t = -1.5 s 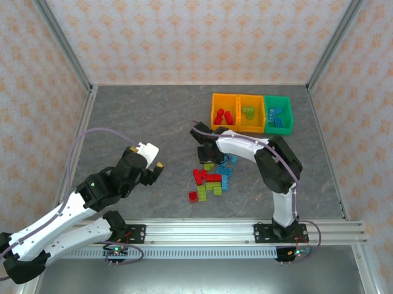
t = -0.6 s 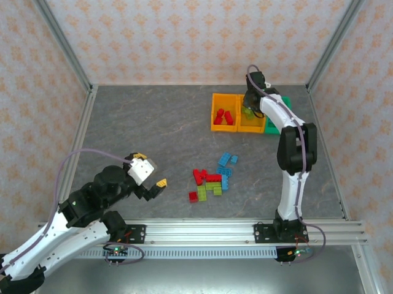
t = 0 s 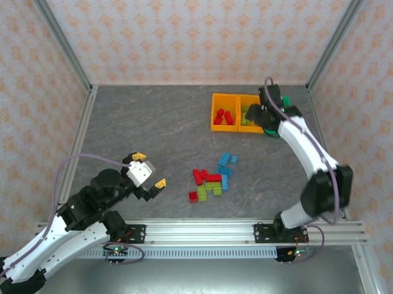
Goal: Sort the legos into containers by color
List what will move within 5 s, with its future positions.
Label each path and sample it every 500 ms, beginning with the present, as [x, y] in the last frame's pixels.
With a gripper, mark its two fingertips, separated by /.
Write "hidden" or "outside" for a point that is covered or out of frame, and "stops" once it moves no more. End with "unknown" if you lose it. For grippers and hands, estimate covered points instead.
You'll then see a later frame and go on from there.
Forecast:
small blue lego brick: [234, 159] hidden hidden hidden [278, 121] hidden hidden hidden [281, 121] stops
robot's left gripper: [147, 157]/[164, 178] [156, 161]/[170, 183] [155, 160]/[170, 183] [155, 160]/[170, 183] [153, 159]/[168, 182] [155, 161]/[170, 182] [158, 151]/[180, 156] [184, 175]/[201, 170] [193, 174]/[200, 171] [186, 179]/[191, 177] [198, 157]/[201, 156]
robot's right gripper: [251, 115]/[263, 121] [229, 155]/[243, 159] [234, 161]/[239, 163] [250, 145]/[254, 147] [283, 108]/[286, 111] [278, 113]/[286, 121] [242, 145]/[254, 151] [230, 171]/[244, 175] [231, 171]/[244, 175] [231, 171]/[245, 176] [232, 166]/[245, 171]

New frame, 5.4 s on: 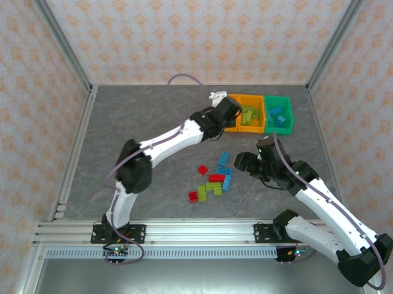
long blue lego brick: [224, 159] [224, 159] [224, 159] [224, 159] [224, 160] hidden [275, 113] hidden hidden [277, 115] [277, 115]
robot's left gripper: [222, 114]/[226, 114] [221, 99]/[233, 99] [188, 120]/[201, 121] [155, 147]/[172, 160] [165, 162]/[178, 184] [165, 163]/[178, 186] [163, 160]/[176, 182] [162, 160]/[176, 181] [170, 155]/[189, 165] [191, 164]/[206, 168] [197, 168]/[204, 170]
robot's right gripper: [237, 161]/[251, 168] [241, 159]/[255, 165] [232, 160]/[246, 166] [220, 154]/[235, 160] [221, 157]/[228, 160] [249, 133]/[253, 136] [279, 105]/[284, 109] [274, 111]/[284, 118] [228, 149]/[242, 154] [226, 166]/[242, 171] [226, 169]/[243, 174]

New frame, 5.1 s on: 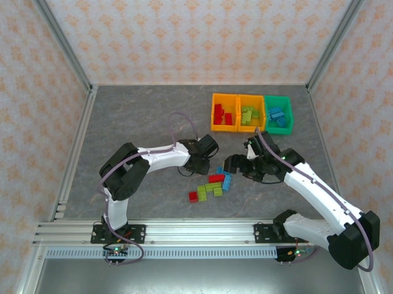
long blue lego brick: [227, 183] [227, 183] [227, 183] [227, 183] [227, 183] [227, 183] [227, 183] hidden hidden hidden [275, 110]
robot's left gripper: [198, 168]/[203, 169] [215, 131]/[220, 133] [224, 100]/[230, 102] [223, 97]/[233, 100] [196, 128]/[207, 132] [157, 149]/[172, 163] [155, 158]/[169, 176] [154, 160]/[169, 183] [153, 160]/[169, 183] [155, 160]/[170, 183] [164, 160]/[182, 176]
robot's right gripper: [226, 169]/[243, 174] [233, 163]/[249, 169] [236, 163]/[252, 170] [237, 164]/[254, 171] [233, 170]/[249, 177] [220, 179]/[234, 183] [226, 182]/[231, 183] [255, 149]/[259, 151] [278, 110]/[282, 112] [276, 112]/[286, 119] [238, 150]/[257, 158]

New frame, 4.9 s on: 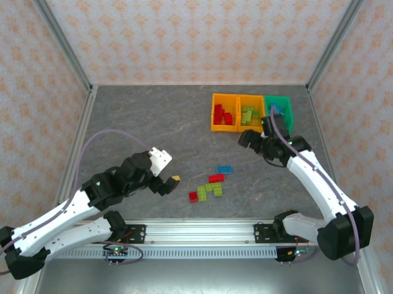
small red lego brick: [193, 197] [193, 197] hidden hidden hidden hidden [231, 113] stops
robot's left gripper: [159, 158]/[177, 176] [180, 190]/[200, 198] [189, 195]/[200, 200] [191, 189]/[197, 192] [213, 125]/[220, 127] [229, 102]/[235, 105] [219, 107]/[228, 112] [186, 146]/[194, 154] [162, 164]/[174, 186] [163, 165]/[174, 187] [158, 164]/[172, 187]
robot's right gripper: [244, 140]/[261, 148] [235, 166]/[255, 173] [234, 166]/[255, 174] [234, 166]/[254, 174] [236, 151]/[253, 161] [240, 149]/[256, 160] [241, 152]/[258, 164] [226, 166]/[246, 173] [212, 166]/[234, 167] [219, 167]/[230, 167] [264, 124]/[273, 131]

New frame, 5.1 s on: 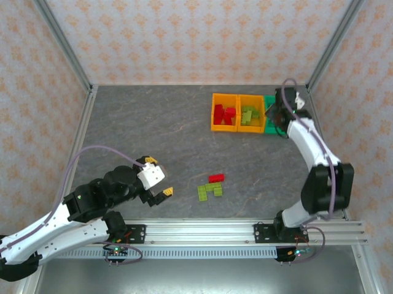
small green lego brick: [218, 192] [218, 192] [218, 192] [218, 192] [218, 192] hidden hidden [253, 117] hidden hidden hidden
robot's left gripper: [158, 163]/[171, 187] [153, 160]/[169, 183] [152, 160]/[168, 182] [160, 165]/[173, 189] [160, 165]/[173, 189] [160, 165]/[173, 189] [160, 166]/[172, 190] [159, 166]/[172, 189] [160, 161]/[175, 183] [154, 162]/[173, 178] [145, 165]/[166, 179]
robot's right gripper: [273, 113]/[282, 121] [273, 98]/[286, 110] [260, 121]/[276, 134] [211, 178]/[232, 177] [216, 190]/[228, 190] [221, 182]/[227, 182] [256, 116]/[261, 119] [254, 107]/[264, 110] [239, 132]/[253, 135] [201, 193]/[219, 190] [195, 195]/[207, 194]

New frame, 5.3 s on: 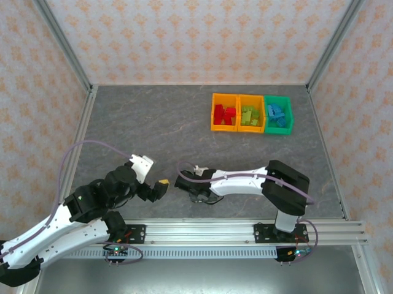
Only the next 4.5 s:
green lego brick: hidden hidden hidden [214, 186] [214, 186] [214, 186] hidden hidden hidden [247, 110]
robot's left gripper: [146, 166]/[166, 180] [171, 172]/[187, 187] [182, 170]/[200, 181] [175, 169]/[194, 178] [175, 174]/[191, 189] [185, 183]/[196, 203] [173, 175]/[187, 194] [173, 175]/[188, 193] [172, 166]/[189, 183] [163, 161]/[184, 174]
robot's right gripper: [198, 195]/[205, 194] [209, 162]/[215, 164] [250, 107]/[254, 110] [245, 105]/[256, 112] [236, 130]/[252, 136] [208, 185]/[229, 183] [208, 187]/[223, 185] [210, 182]/[223, 181] [243, 127]/[256, 131] [246, 98]/[260, 104]

